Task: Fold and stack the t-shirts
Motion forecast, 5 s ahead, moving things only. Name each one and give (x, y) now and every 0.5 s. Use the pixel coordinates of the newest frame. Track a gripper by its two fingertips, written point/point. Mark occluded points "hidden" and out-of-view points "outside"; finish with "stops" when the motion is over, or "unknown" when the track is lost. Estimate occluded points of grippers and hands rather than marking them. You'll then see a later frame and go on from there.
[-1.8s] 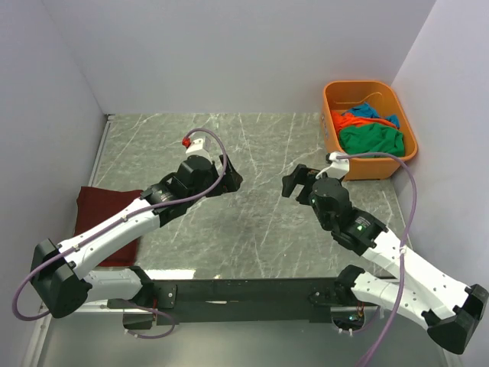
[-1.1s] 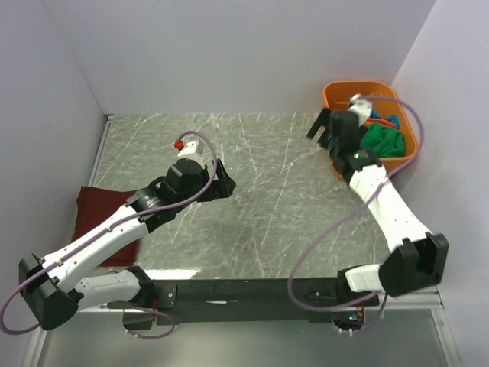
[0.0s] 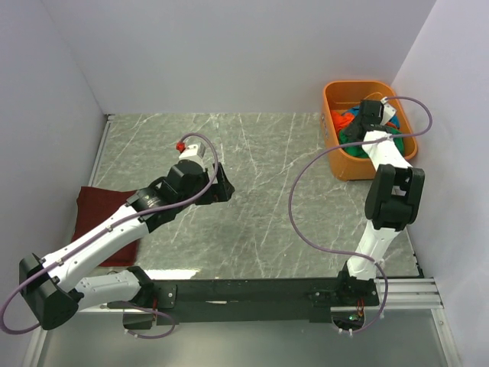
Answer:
green t-shirt: (371, 141) (368, 136) (369, 127) (375, 114) (379, 101) (368, 120) (298, 154) (248, 168) stops
robot's left gripper: (208, 191)/(233, 188) (209, 191)/(234, 188) (210, 191)/(234, 188) (211, 190)/(236, 188) (211, 190)/(235, 187) (210, 188)/(234, 184) (192, 187)/(214, 177) (188, 199)/(207, 188) (208, 211)/(223, 203) (219, 207)/(228, 200) (222, 204)/(227, 200)
robot's right gripper: (350, 135)/(361, 144) (360, 133)/(360, 133) (384, 100)/(384, 100) (407, 68)/(407, 68) (417, 45)/(417, 45) (432, 26)/(432, 26) (294, 42)/(294, 42) (263, 129)/(275, 132) (257, 199)/(265, 199) (244, 213)/(250, 212) (236, 211)/(242, 210)

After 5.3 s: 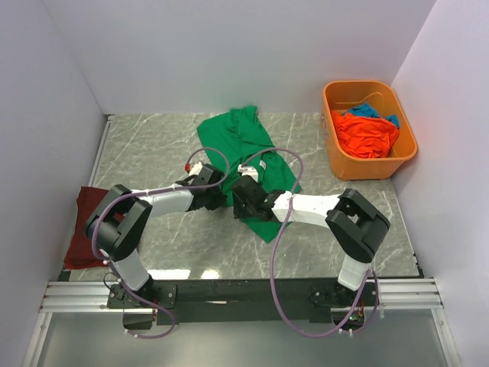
green t-shirt: (248, 168) (247, 168) (242, 168) (230, 169) (228, 176) (234, 179) (239, 181) (239, 165) (236, 119) (244, 92) (244, 131)
robot's left gripper: (223, 202)/(225, 201) (223, 201)/(223, 201) (211, 198)/(211, 198) (175, 181)/(175, 181) (151, 182)/(151, 182) (144, 165)/(144, 165) (97, 121)/(97, 121) (117, 95)/(117, 95) (133, 35)/(133, 35) (139, 109)/(139, 109) (165, 197)/(165, 197)
robot's right gripper: (235, 212)/(241, 211) (233, 211)/(240, 210) (245, 205)/(245, 205) (291, 180)/(291, 180) (313, 185)/(313, 185) (320, 174)/(320, 174) (376, 124)/(376, 124) (356, 86)/(356, 86) (323, 24)/(323, 24) (324, 107)/(324, 107) (310, 199)/(317, 204)

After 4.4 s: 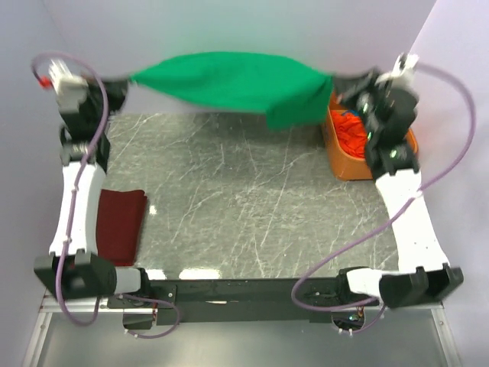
green t-shirt: (244, 84) (244, 123) (243, 162) (243, 171) (243, 171) (243, 171) (244, 175) (242, 171) (242, 164) stops
robot's left gripper: (128, 79)/(128, 79) (165, 195)/(165, 195) (162, 195)/(162, 195) (163, 197)/(163, 197) (163, 197)/(163, 197) (162, 198)/(162, 198) (158, 207)/(158, 207) (157, 208)/(157, 208) (160, 189)/(160, 189) (164, 175)/(164, 175) (164, 172)/(164, 172)
robot's right gripper: (334, 77)/(334, 77) (311, 195)/(316, 198) (296, 213)/(304, 218) (276, 234)/(287, 236) (270, 236)/(279, 236) (288, 238)/(288, 238) (302, 241)/(302, 241) (307, 212)/(307, 212) (302, 186)/(302, 186) (303, 177)/(303, 177) (309, 174)/(309, 174)

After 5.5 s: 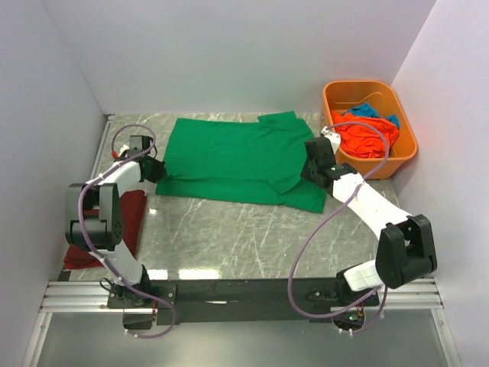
robot's left gripper: (165, 173)/(165, 173) (165, 172)/(165, 172) (164, 173)/(166, 170) (160, 170)/(166, 160) (166, 167)/(169, 162) (167, 172)/(169, 167) (168, 172)/(169, 170) (167, 168)/(167, 168) (163, 169)/(163, 169) (163, 169)/(163, 169) (163, 169)/(165, 165)
robot's right gripper: (309, 173)/(309, 173) (308, 169)/(308, 169) (308, 169)/(308, 169) (307, 167)/(307, 167) (307, 168)/(307, 168) (307, 167)/(307, 167) (306, 167)/(306, 167) (306, 167)/(306, 167) (307, 164)/(307, 164) (308, 159)/(308, 159) (307, 163)/(309, 164)

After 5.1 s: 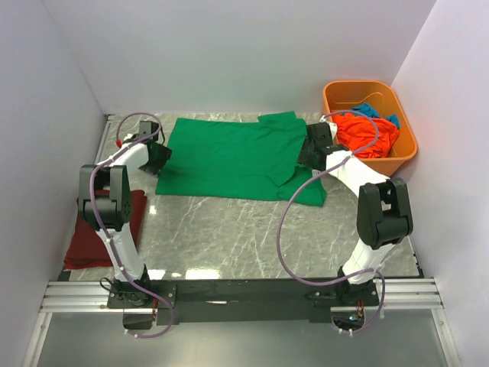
robot's left gripper: (160, 173)/(168, 159) (165, 182)/(173, 168) (179, 198)/(189, 185) (179, 194)/(189, 182) (179, 194)/(190, 181) (174, 194)/(182, 183) (164, 198)/(170, 189) (157, 196)/(162, 187) (160, 187)/(160, 187) stops
robot's right gripper: (302, 161)/(313, 165) (292, 171)/(304, 175) (283, 174)/(296, 179) (276, 160)/(288, 166) (267, 146)/(278, 152) (278, 149)/(289, 155) (293, 183)/(302, 188) (306, 192)/(314, 198) (314, 196)/(322, 203) (316, 199)/(322, 204) (324, 198)/(324, 198)

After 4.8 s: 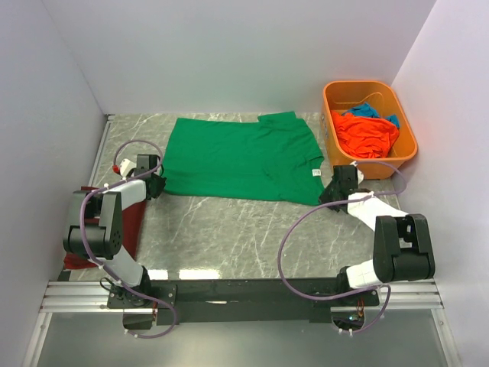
green t-shirt: (243, 159) (244, 162) (244, 172) (244, 176) (244, 180) stops
robot's left gripper: (161, 187)/(161, 187) (159, 193)/(159, 193) (156, 206)/(156, 206) (154, 214)/(154, 214) (148, 212)/(156, 201) (157, 150)/(162, 142) (165, 142)/(171, 138) (172, 142)/(179, 138) (177, 141)/(177, 140) (177, 139)/(177, 139) (178, 135)/(178, 135)
robot's right gripper: (322, 201)/(322, 201) (327, 202)/(327, 202) (327, 210)/(327, 210) (329, 218)/(330, 219) (323, 214)/(334, 223) (317, 171)/(327, 178) (314, 145)/(324, 150) (305, 142)/(314, 146) (301, 140)/(311, 142) (299, 142)/(309, 144) (296, 136)/(306, 137)

